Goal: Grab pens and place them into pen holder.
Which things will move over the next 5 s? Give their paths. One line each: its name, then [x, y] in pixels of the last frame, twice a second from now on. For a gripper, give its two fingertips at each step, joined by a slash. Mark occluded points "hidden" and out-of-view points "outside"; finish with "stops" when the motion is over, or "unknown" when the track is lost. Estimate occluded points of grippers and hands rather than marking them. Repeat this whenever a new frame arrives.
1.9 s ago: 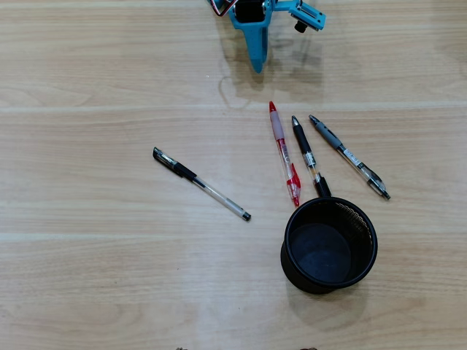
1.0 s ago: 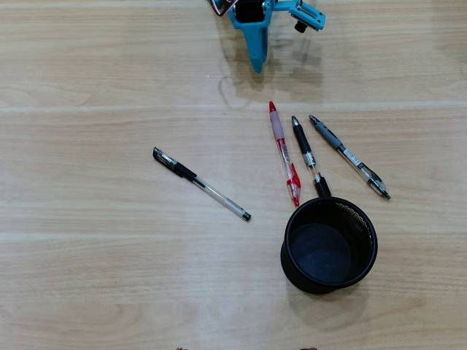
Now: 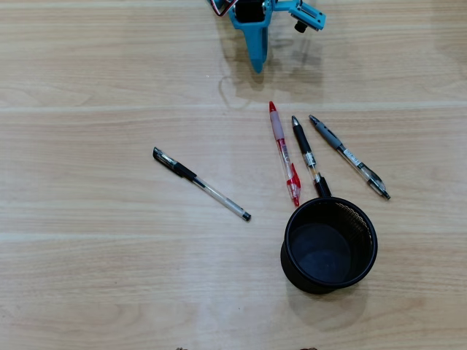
clear pen with black cap: [201, 184] [201, 184] [201, 184] [201, 184] [201, 184] [209, 174] [216, 183] [213, 227] [200, 241] [200, 241] [202, 254]
gripper: [262, 65]/[260, 71] [268, 69]/[267, 76] [193, 117]/[169, 140] [209, 154]/[186, 177] [211, 161]/[189, 184] [203, 143]/[197, 148] [192, 122]/[191, 123] [184, 99]/[184, 99] [232, 155]/[228, 162] [200, 214]/[184, 232] [191, 239]/[171, 254]

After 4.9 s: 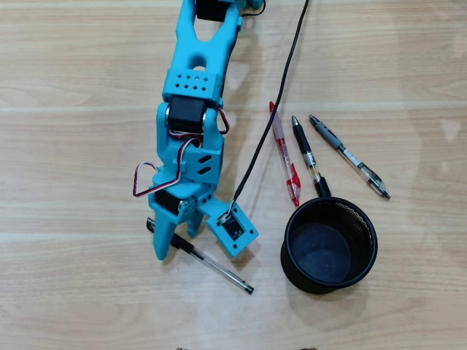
clear pen with black cap: [200, 256] [210, 244] [208, 201] [217, 149] [296, 178] [341, 243] [348, 274] [362, 274] [351, 269] [341, 264] [334, 261]
gripper: [190, 241]/[171, 257] [195, 226]/[176, 235] [206, 159]/[202, 162] [179, 100]/[173, 101] [260, 150]/[257, 153] [297, 210]/[290, 211] [360, 251]/[353, 252] [351, 251]/[338, 254] [320, 248]/[300, 252] [283, 146]/[265, 152] [274, 127]/[258, 135]

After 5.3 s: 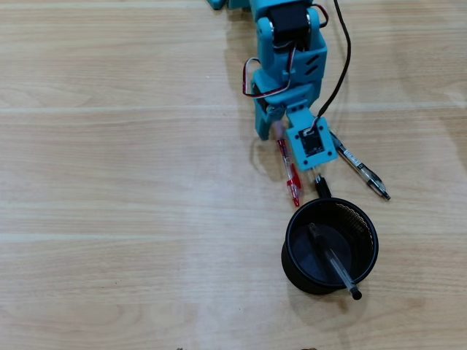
clear pen with black cap: [334, 261] [334, 261] [334, 261] [334, 261] [334, 261] [346, 253] stops
red pen: [285, 154] [285, 154] [254, 147] [327, 198] [326, 230] [333, 258] stops
black retractable pen: [311, 162] [311, 162] [311, 162] [311, 162] [311, 162] [311, 162] [313, 163] [315, 164] [325, 163] [367, 154] [367, 191]
gripper: [290, 133]/[274, 140] [287, 143]/[277, 148] [260, 144]/[256, 145] [329, 210]/[322, 211] [331, 235]/[324, 237] [341, 225]/[324, 229] [315, 136]/[304, 141] [333, 148]/[324, 154] [320, 157]/[314, 161] [348, 160]/[344, 163] [362, 238]/[354, 240]

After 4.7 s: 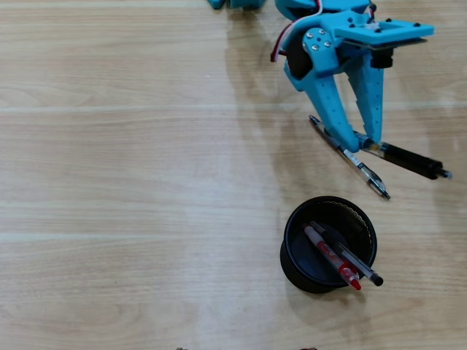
black retractable pen: [384, 151] [356, 218] [317, 264] [323, 261] stops
pen with grey grip: [350, 157] [350, 157] [350, 157] [350, 157] [350, 157] [350, 157] [368, 156] [358, 195] [340, 244] [321, 249] [305, 254]
gripper: [373, 150]/[366, 151] [357, 251]/[350, 252] [337, 257]/[318, 261] [391, 188]/[373, 195] [337, 128]/[331, 142] [343, 140]/[337, 155] [349, 144]/[347, 147] [378, 209]/[372, 210] [343, 248]/[338, 249] [343, 241]/[323, 245] [298, 94]/[294, 103]

